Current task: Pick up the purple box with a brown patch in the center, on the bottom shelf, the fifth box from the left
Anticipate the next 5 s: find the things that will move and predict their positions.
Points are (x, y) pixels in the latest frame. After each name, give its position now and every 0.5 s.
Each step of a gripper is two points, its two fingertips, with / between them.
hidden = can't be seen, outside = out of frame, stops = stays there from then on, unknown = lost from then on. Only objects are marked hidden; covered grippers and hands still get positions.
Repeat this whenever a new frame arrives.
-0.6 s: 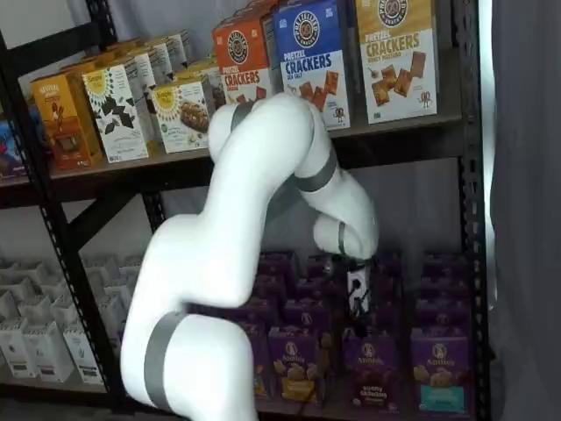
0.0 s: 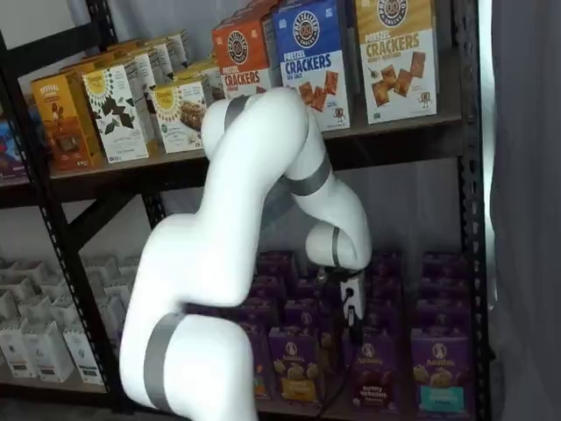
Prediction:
gripper: (356, 340)/(359, 310) (360, 339)/(362, 309) (364, 343)/(367, 315) (366, 349)/(368, 321) (366, 355)/(368, 327) (366, 355)/(368, 327) (366, 353)/(368, 329) (367, 350)/(368, 333) (366, 349)/(367, 336) (366, 349)/(367, 337) (362, 352)/(363, 341)

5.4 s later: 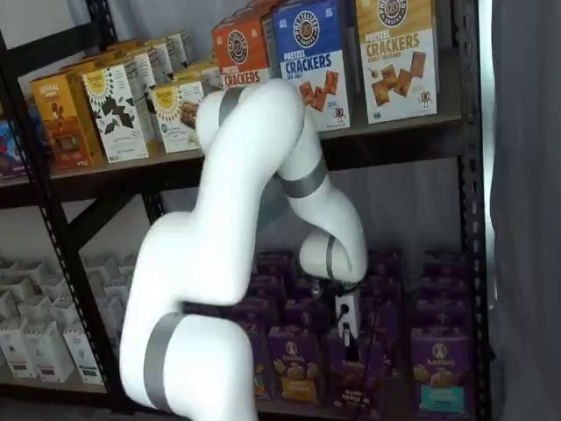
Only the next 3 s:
purple Annie's Bunny Grahams box with brown patch: (356, 377) (341, 384) (326, 389) (313, 389) (296, 386) (284, 382) (275, 375)
gripper: (352, 355)/(353, 343) (336, 367)/(338, 356) (320, 369)/(323, 358) (307, 367)/(310, 356) (290, 363)/(293, 350) (274, 356)/(278, 342) (263, 347)/(267, 333)

